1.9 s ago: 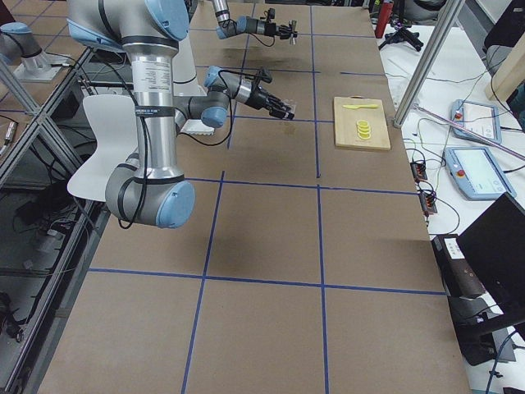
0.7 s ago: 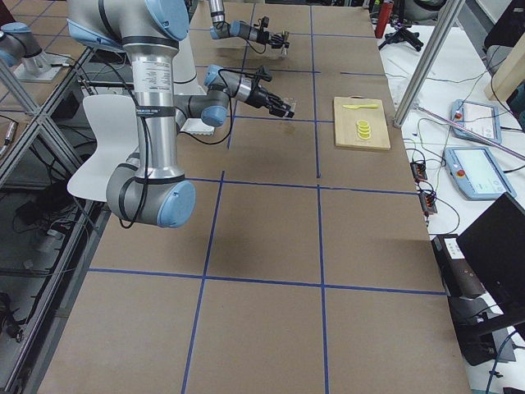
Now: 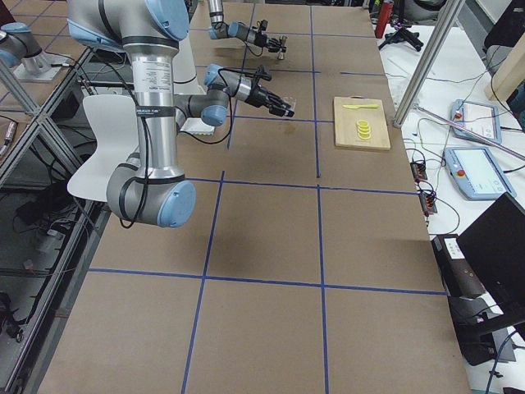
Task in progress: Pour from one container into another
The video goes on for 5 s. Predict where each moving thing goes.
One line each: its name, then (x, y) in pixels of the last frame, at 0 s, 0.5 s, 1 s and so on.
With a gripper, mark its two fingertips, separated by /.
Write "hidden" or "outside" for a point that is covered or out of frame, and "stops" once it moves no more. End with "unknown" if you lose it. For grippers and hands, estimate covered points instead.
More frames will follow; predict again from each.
robot's left gripper: (285, 49)/(285, 51) (284, 50)/(284, 52) (283, 48)/(282, 55) (279, 51)/(277, 58) (277, 49)/(275, 56) (272, 48)/(269, 55) (271, 38)/(268, 44) (272, 27)/(270, 32) (273, 21)/(271, 26) (284, 21)/(282, 28) (307, 17)/(304, 26)

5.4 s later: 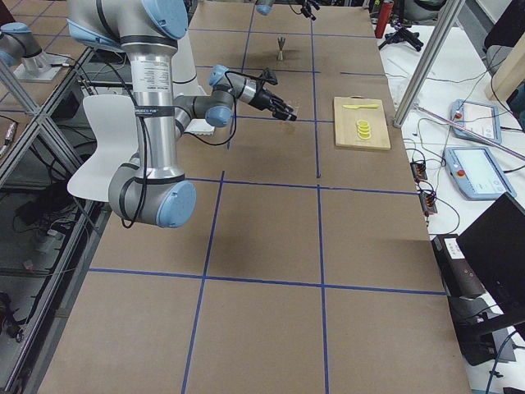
small clear glass cup: (291, 111) (292, 134) (293, 157) (292, 171) (287, 172) (282, 173) (279, 174) stops
robot's right gripper: (293, 113)/(296, 120) (296, 129)/(298, 136) (299, 159)/(301, 167) (294, 172)/(295, 180) (286, 170)/(287, 178) (284, 171)/(285, 179) (283, 172)/(285, 181) (283, 173)/(284, 181) (282, 174)/(283, 182) (281, 173)/(283, 184) (277, 171)/(280, 186)

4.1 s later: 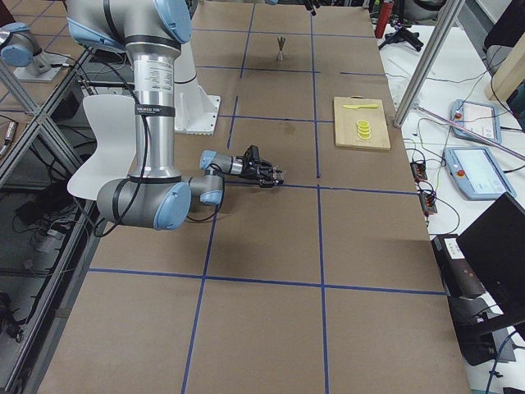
robot's left gripper: (317, 8)/(313, 15) (317, 8)/(313, 15) (317, 8)/(314, 15) (317, 8)/(314, 15) (317, 8)/(313, 15) (315, 9)/(312, 16) (314, 9)/(311, 16) (310, 10)/(307, 17) outside/(299, 5) outside/(291, 1) outside/(287, 2)
robot's right gripper: (282, 174)/(283, 182) (280, 172)/(282, 184) (276, 170)/(279, 186) (269, 170)/(272, 186) (260, 177)/(263, 195) (260, 192)/(263, 212) (286, 205)/(289, 226) (312, 223)/(322, 245) (310, 241)/(322, 267) (302, 247)/(312, 274) (295, 253)/(304, 281)

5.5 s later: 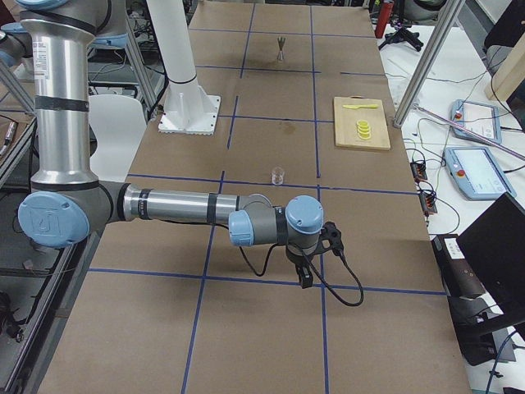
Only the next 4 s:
robot's right gripper: (294, 254)/(303, 282) (296, 251)/(305, 279) (302, 243)/(311, 270) (298, 238)/(307, 265) (296, 230)/(304, 257) (291, 206)/(300, 232) (281, 208)/(289, 234) (284, 220)/(290, 247) (281, 233)/(286, 261)

